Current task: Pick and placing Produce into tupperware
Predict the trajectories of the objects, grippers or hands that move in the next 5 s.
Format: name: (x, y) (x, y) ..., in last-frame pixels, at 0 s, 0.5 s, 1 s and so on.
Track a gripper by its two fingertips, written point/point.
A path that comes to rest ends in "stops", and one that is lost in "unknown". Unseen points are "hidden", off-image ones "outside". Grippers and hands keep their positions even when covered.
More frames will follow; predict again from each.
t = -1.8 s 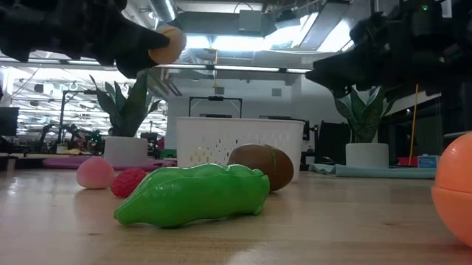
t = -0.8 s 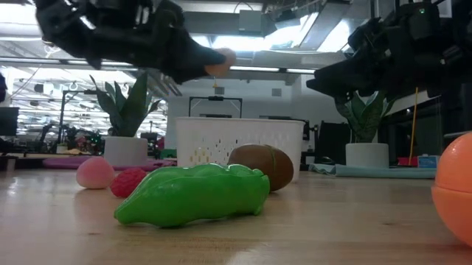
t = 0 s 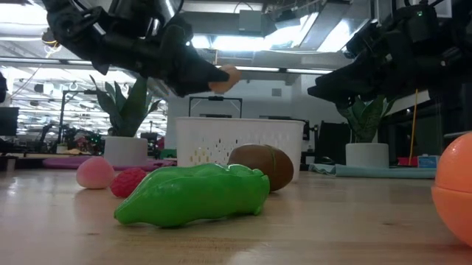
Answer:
tan toy potato: (224, 79) (225, 93) (221, 92) (224, 104) hidden hidden hidden hidden hidden hidden hidden
robot's left gripper: (226, 86)/(228, 79) (227, 100)/(228, 94) (222, 99)/(222, 94) (223, 111)/(225, 107) (223, 140)/(225, 139) (221, 141)/(223, 141) (219, 141)/(221, 142) (232, 103)/(234, 100) (217, 72)/(214, 64) (168, 58)/(157, 44) (157, 50)/(141, 33)
robot's right gripper: (314, 83)/(307, 92) (315, 85)/(307, 94) (315, 86)/(307, 95) (315, 89)/(308, 97) (316, 92)/(309, 100) (316, 92)/(309, 100) (316, 92)/(309, 100) (316, 91)/(308, 100) (324, 84)/(313, 94) (329, 74)/(315, 86) (322, 65)/(309, 77)

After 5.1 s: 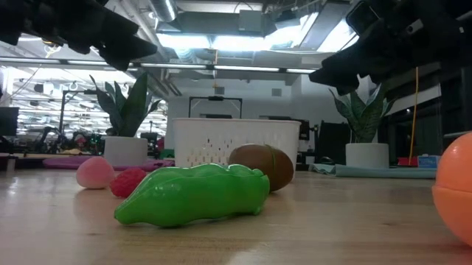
robot's left gripper: (155, 48)/(137, 29) (148, 33)/(121, 9) (131, 83)/(103, 71) (127, 93)/(100, 86) (119, 100)/(96, 93) (110, 144)/(90, 150) (116, 145)/(99, 149) (114, 158)/(96, 164) (115, 160)/(98, 166) (111, 173)/(94, 179) (108, 183)/(93, 189)

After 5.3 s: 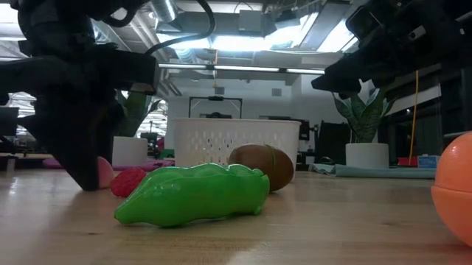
pink toy peach: (95, 173) (96, 153) (96, 132) (106, 79) (115, 63) (114, 66) (115, 69) (132, 74) (144, 74) (151, 69) (175, 72)
robot's left gripper: (107, 187)/(94, 192) (103, 184)/(95, 187) (106, 145)/(99, 143) (118, 92)/(111, 87) (127, 75)/(121, 68) (129, 72)/(121, 64) (128, 74)/(119, 66) (152, 75)/(149, 70) (160, 78)/(159, 74) (162, 72)/(161, 67) (181, 76)/(181, 72)
robot's right gripper: (324, 73)/(311, 84) (324, 73)/(312, 85) (324, 74)/(312, 85) (324, 73)/(311, 84) (324, 74)/(312, 85) (324, 73)/(311, 84) (321, 75)/(310, 85) (316, 78)/(307, 87) (316, 78)/(307, 87) (315, 79)/(307, 88) (306, 81)/(301, 88)

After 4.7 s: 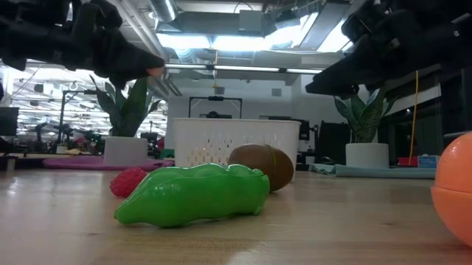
pink toy peach: (153, 66) (187, 75) (202, 84) (214, 94) (212, 104) (209, 114) hidden hidden hidden hidden hidden
robot's left gripper: (165, 69)/(164, 65) (196, 78)/(197, 74) (227, 85)/(228, 82) (221, 102)/(222, 99) (215, 115)/(216, 113) (216, 115)/(216, 113) (218, 136)/(218, 136) (218, 136)/(219, 136) (218, 136)/(219, 136) (218, 135)/(220, 133) (212, 88)/(209, 83)
robot's right gripper: (312, 81)/(305, 89) (304, 82)/(300, 90) (304, 83)/(299, 91) (304, 83)/(299, 91) (304, 84)/(300, 91) stops

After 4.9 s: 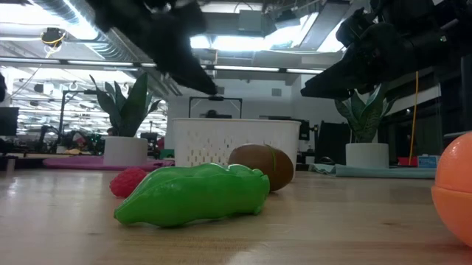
red toy raspberry: (130, 183) (130, 183) (130, 183) (130, 183) (130, 183) (130, 183) (130, 183) (130, 183) (129, 182) (129, 182) (126, 161)
robot's left gripper: (216, 93)/(214, 88) (175, 54)/(162, 40) (155, 36)/(135, 14) (157, 35)/(140, 11) (154, 34)/(135, 10) (146, 82)/(128, 71) (146, 140)/(127, 136) (145, 157)/(129, 157) (145, 186)/(129, 192) (142, 187)/(125, 194) (141, 188)/(135, 191)

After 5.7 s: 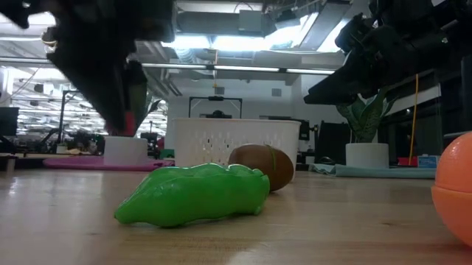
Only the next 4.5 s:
red toy raspberry: (121, 123) (113, 88) (117, 79) (121, 65) (133, 63) (149, 73) (155, 77) (172, 81) (199, 86) (214, 99)
robot's left gripper: (129, 132)/(124, 130) (124, 89)/(120, 86) (129, 84)/(124, 79) (136, 63)/(129, 57) (142, 63)/(136, 57) (161, 78)/(161, 75) (165, 80)/(165, 77) (176, 76)/(177, 73) (206, 90)/(208, 88) (224, 96)/(225, 94)

